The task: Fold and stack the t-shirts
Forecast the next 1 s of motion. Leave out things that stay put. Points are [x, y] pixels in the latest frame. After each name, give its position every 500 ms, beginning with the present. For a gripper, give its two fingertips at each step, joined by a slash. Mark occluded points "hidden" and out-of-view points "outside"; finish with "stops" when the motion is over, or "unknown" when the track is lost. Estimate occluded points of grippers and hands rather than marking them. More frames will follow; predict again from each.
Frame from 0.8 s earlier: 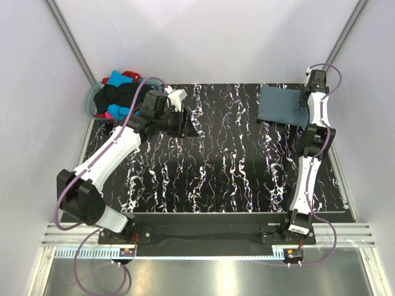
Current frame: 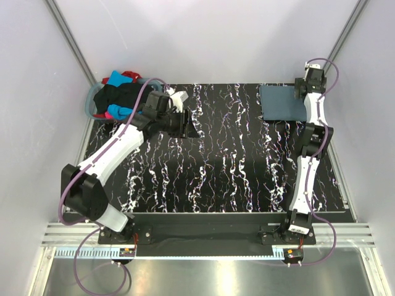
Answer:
robot's left gripper: [191, 136]/[199, 136] [187, 126]/[195, 127] [173, 121]/[189, 125]
robot's right gripper: [300, 96]/[317, 96] [289, 80]/[309, 88] [267, 120]/[282, 129]

